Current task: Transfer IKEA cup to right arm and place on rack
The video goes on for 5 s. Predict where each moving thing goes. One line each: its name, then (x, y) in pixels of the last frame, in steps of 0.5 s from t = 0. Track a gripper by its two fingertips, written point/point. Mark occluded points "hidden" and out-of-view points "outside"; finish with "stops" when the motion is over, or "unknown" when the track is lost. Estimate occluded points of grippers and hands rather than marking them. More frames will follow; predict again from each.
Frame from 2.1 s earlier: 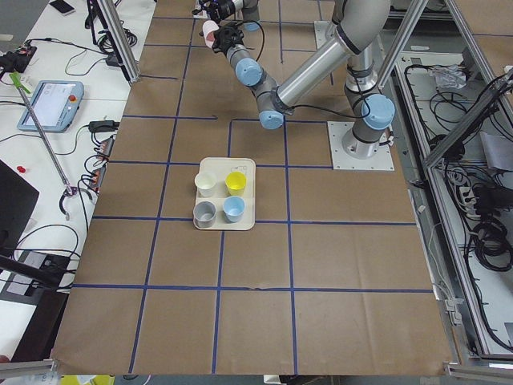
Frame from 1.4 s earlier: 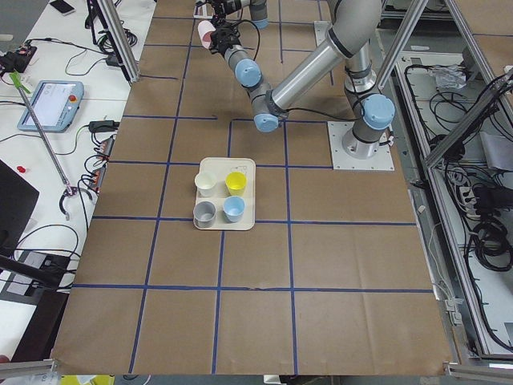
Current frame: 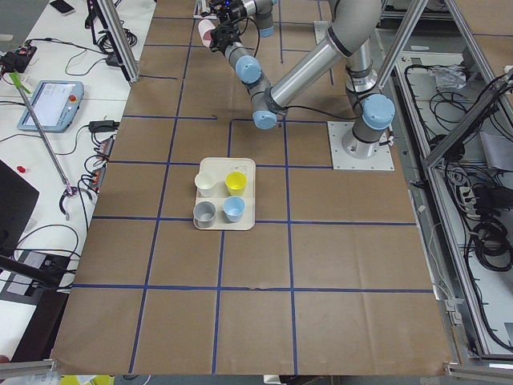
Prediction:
pink plastic cup: (207, 32) (207, 32) (207, 32) (207, 32) (207, 32) (207, 31) (204, 26) (199, 16) (194, 9) (190, 2) hidden
robot's left gripper: (217, 30)/(217, 30) (217, 30)/(217, 30) (217, 30)/(217, 29) (217, 29)/(217, 29) (217, 29)/(217, 28) (215, 29)/(219, 26) (208, 35)/(224, 21) (197, 45)/(212, 27) (186, 60)/(197, 40) (177, 75)/(183, 53) (182, 83)/(185, 62)
robot's right gripper: (201, 17)/(208, 37) (202, 20)/(208, 40) (201, 22)/(208, 42) (201, 22)/(208, 42) (200, 24)/(206, 41) (200, 24)/(205, 39) (200, 24)/(205, 38) (195, 15)/(199, 30) outside/(188, 12) outside/(183, 1) outside

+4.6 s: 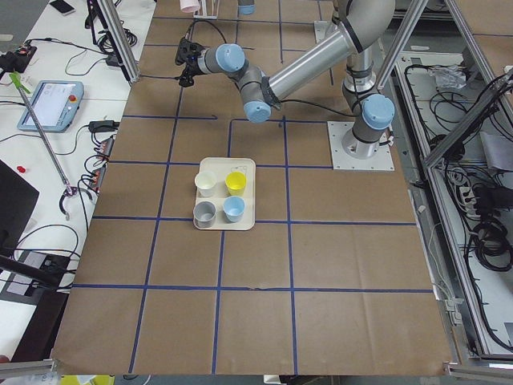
robot's left gripper: (177, 77)/(183, 55) (183, 84)/(186, 63) (192, 88)/(193, 69) (204, 89)/(204, 72) (218, 75)/(217, 58) (232, 66)/(231, 50) (234, 67)/(233, 51) stops

